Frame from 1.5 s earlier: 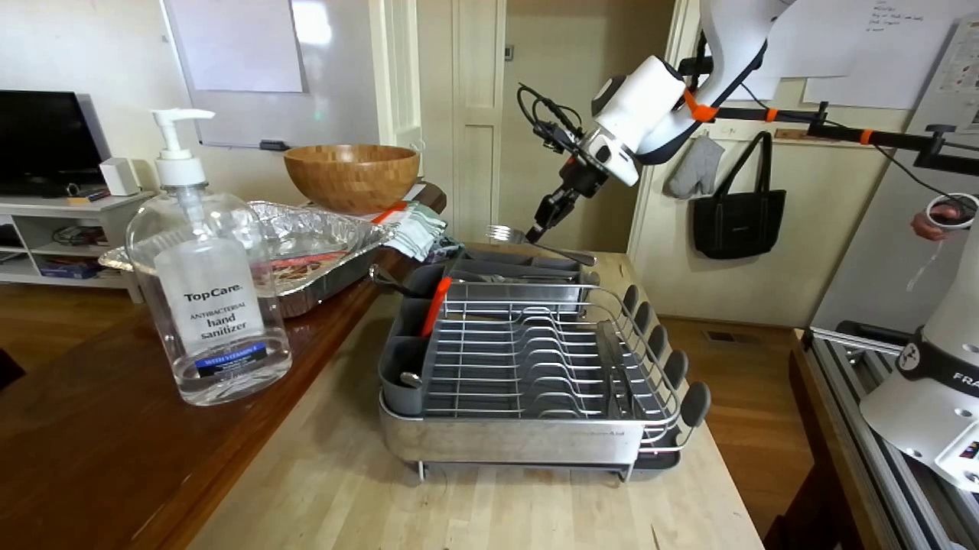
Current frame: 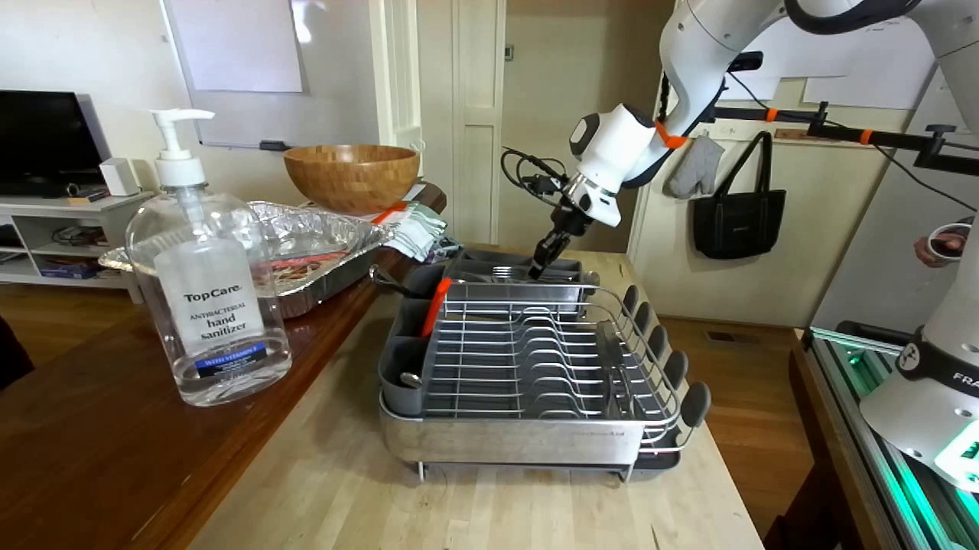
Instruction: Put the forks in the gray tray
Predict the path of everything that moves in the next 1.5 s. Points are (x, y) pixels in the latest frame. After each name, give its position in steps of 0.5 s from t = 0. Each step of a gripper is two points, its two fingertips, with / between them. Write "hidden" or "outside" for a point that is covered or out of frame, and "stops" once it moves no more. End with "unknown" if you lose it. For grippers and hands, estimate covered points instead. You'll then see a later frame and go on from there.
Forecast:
gripper: (533, 278)/(534, 278) (521, 284)/(522, 284) (514, 292)/(515, 292) (512, 289)/(524, 281)

